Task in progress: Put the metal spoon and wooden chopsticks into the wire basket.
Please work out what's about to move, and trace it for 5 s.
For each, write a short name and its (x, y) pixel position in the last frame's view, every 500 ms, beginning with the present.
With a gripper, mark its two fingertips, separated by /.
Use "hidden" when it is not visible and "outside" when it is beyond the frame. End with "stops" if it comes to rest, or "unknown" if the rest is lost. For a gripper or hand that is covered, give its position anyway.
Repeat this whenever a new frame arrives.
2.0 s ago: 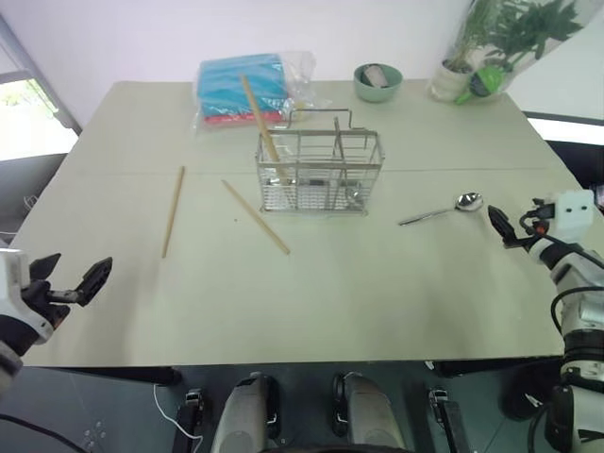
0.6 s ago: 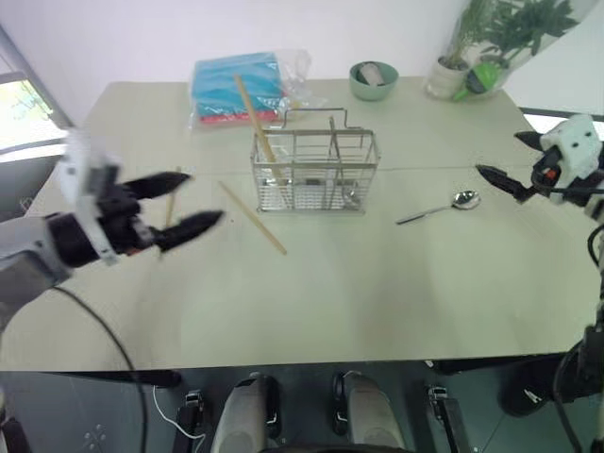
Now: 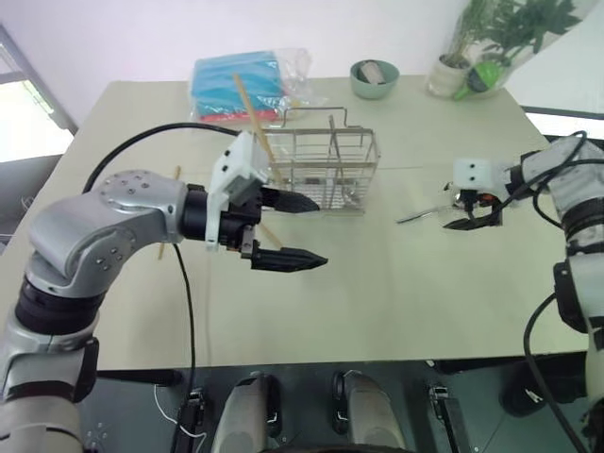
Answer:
metal spoon: (443, 209) (443, 209) (443, 209) (443, 209) (441, 208) (439, 208) (409, 143) (364, 83) (343, 160) stops
left gripper: (320, 208)/(328, 260) (317, 197)/(328, 248) (319, 181)/(331, 233) (318, 172)/(333, 226) (310, 160)/(327, 212) (302, 147)/(321, 199) (287, 134)/(307, 184) (269, 121)/(292, 167) (243, 96)/(276, 139) (157, 154)/(177, 159) (166, 194)/(188, 198)
right gripper: (443, 226)/(447, 188) (432, 226)/(438, 196) (438, 218)/(440, 203) (434, 214)/(435, 208) (433, 211)/(434, 206) (433, 209)/(434, 204) (405, 149)/(406, 145) (365, 83)/(368, 76) (363, 108)/(378, 87) (391, 195)/(388, 164) (385, 207)/(385, 174)

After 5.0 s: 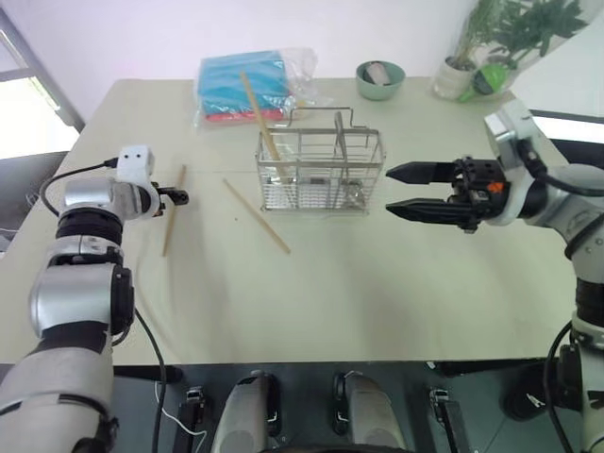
wooden chopstick: (172, 211) (175, 208) (182, 63) (270, 62) (292, 106) (299, 115) (305, 116) (306, 115) (305, 116) (293, 114) (298, 114)
wooden chopstick: (255, 217) (263, 214) stops
left gripper: (166, 194)/(188, 198) (171, 205)/(185, 209) (165, 34)/(176, 35) (267, 34)/(275, 33) (264, 58)/(295, 58) (198, 74)/(239, 75) (189, 126)/(222, 127) (234, 185)/(254, 180) (243, 192)/(260, 184) (217, 192)/(234, 181) (225, 178)/(239, 173)
right gripper: (385, 207)/(385, 174) (384, 205)/(385, 173) (397, 199)/(400, 170) (407, 194)/(412, 167) (413, 184)/(420, 158) (412, 184)/(419, 158) (410, 186)/(417, 160) (409, 189)/(416, 163) (409, 193)/(417, 167) (411, 195)/(419, 169) (409, 190)/(417, 164)

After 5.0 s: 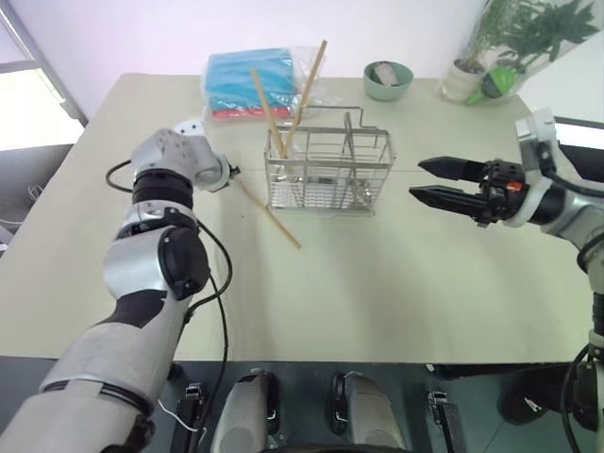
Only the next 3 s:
wooden chopstick: (267, 211) (267, 211) (244, 208) (221, 204) (244, 94) (278, 85) (276, 127)
left gripper: (225, 178)/(239, 173) (244, 193)/(259, 184) (226, 185)/(238, 179) (208, 178)/(217, 175) (232, 59)/(240, 58) (273, 0)/(289, 0) (272, 0)/(309, 0)
right gripper: (409, 190)/(417, 164) (413, 188)/(423, 163) (415, 188)/(425, 163) (416, 188)/(427, 163) (422, 185)/(433, 161) (427, 181)/(440, 157) (431, 175)/(445, 151)

